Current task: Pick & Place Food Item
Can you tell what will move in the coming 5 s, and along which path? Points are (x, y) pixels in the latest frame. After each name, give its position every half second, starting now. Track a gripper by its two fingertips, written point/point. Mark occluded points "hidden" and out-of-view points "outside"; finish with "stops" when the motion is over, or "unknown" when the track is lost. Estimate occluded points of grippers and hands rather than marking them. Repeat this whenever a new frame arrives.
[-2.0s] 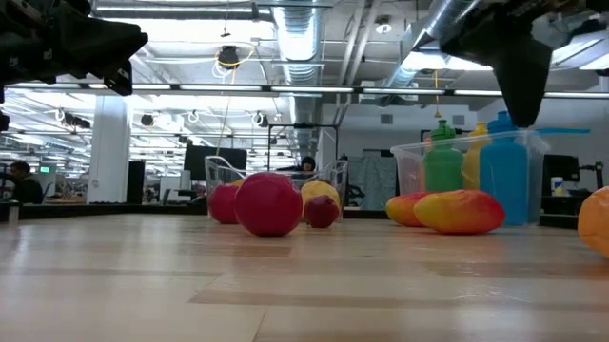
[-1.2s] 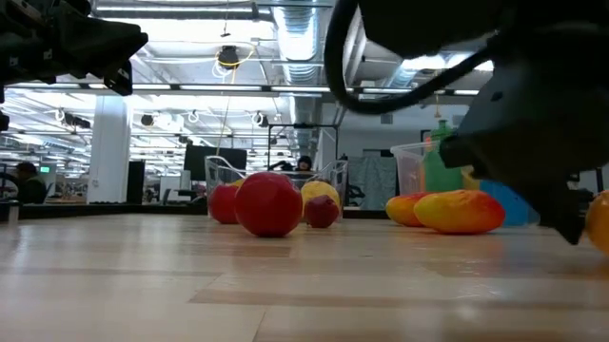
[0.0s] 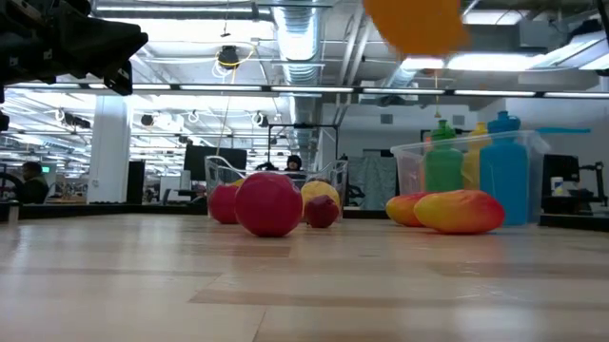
orange mango: (416, 11) hidden (329, 1) (310, 74) (299, 115) (293, 135) (288, 155) (288, 158) (288, 158) (283, 171) (281, 176)
robot's right gripper: outside outside outside (289, 36)/(297, 39) (285, 132)/(292, 129) (274, 150)/(278, 144) (275, 161)/(279, 154) (273, 154)/(277, 149) (273, 157)/(279, 152) (275, 160)/(281, 154) (279, 103)/(282, 102)

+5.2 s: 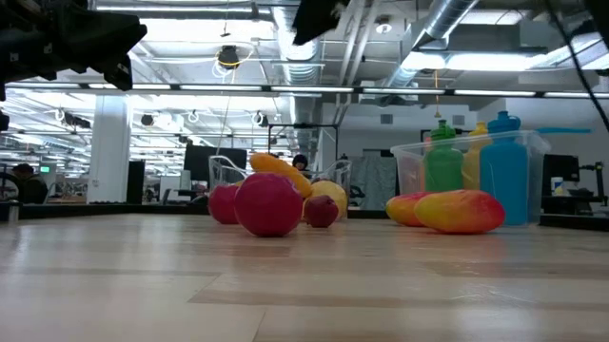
large red apple: (268, 204) (268, 204) (268, 204) (268, 204) (268, 204) (269, 204) (268, 199) (236, 145) (194, 75) hidden hidden
robot's right gripper: (294, 35)/(294, 50) outside/(359, 23) (272, 102)/(270, 118) (238, 146)/(241, 150) (254, 166)/(256, 166) (256, 193)/(260, 190) (261, 195)/(263, 192) (227, 141)/(229, 143) outside outside outside

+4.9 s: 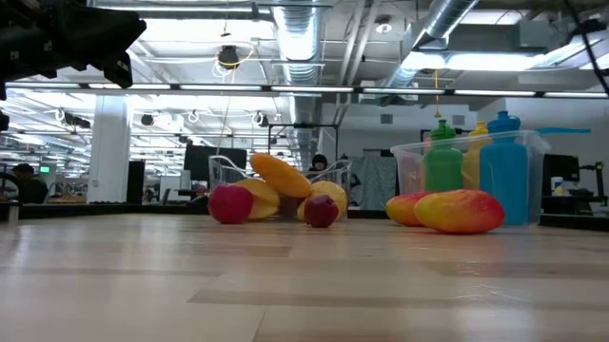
large red apple: hidden (230, 96) (234, 143) (231, 164) stops
robot's right gripper: outside (219, 83)/(229, 85) (224, 132)/(235, 134) (224, 138)/(236, 139) (226, 96)/(238, 103) (225, 102)/(250, 104) (215, 165)/(243, 160) (206, 166)/(238, 166) (273, 139)/(302, 133) (231, 124)/(264, 127) (225, 134)/(272, 139)

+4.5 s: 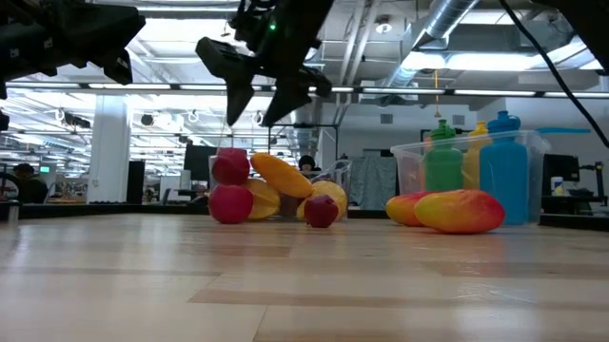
red apple: (230, 204) (230, 204) (230, 204) (226, 203) (223, 202) (214, 200) hidden hidden hidden (268, 52) (251, 134)
robot's right gripper: (231, 124)/(264, 127) (225, 134)/(272, 139) (213, 159)/(261, 165) (204, 190)/(254, 195) (196, 195)/(244, 203) (198, 194)/(233, 199) outside/(287, 12) outside outside (262, 42)/(280, 59) (232, 132)/(252, 140)

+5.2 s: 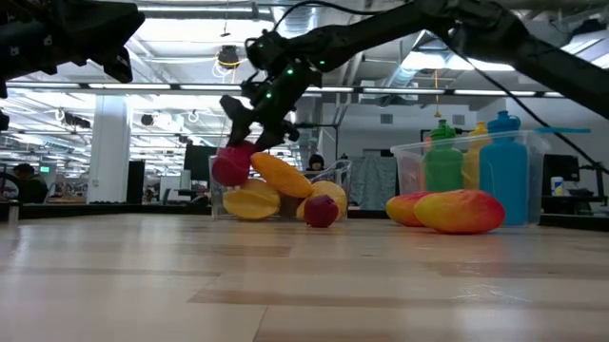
red apple: (243, 155) (242, 160) (242, 168) stops
robot's left gripper: (142, 17)/(136, 12) (142, 17)/(136, 12) (142, 17)/(136, 12) (142, 17)/(136, 12) (142, 17)/(136, 12) (141, 17)/(136, 11) (142, 17)/(136, 12) (154, 77)/(150, 73) stops
robot's right gripper: (229, 148)/(249, 154) (230, 156)/(251, 159) (227, 155)/(252, 158) (290, 71)/(309, 82) outside/(411, 6) (433, 76)/(442, 93) (368, 87)/(378, 101) (353, 91)/(364, 107) (314, 165)/(338, 170) (296, 203)/(323, 203) (303, 216)/(323, 215)

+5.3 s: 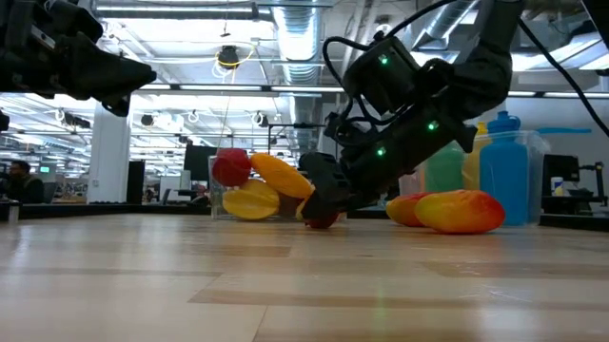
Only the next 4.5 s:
small dark red fruit: (321, 212) hidden hidden hidden hidden (331, 28) hidden hidden hidden hidden
robot's right gripper: (305, 216)/(319, 216) (291, 110)/(304, 119) outside outside outside (312, 58)/(326, 65) (285, 130)/(297, 135) (259, 159)/(272, 161) (254, 160)/(273, 161) (315, 111)/(330, 113)

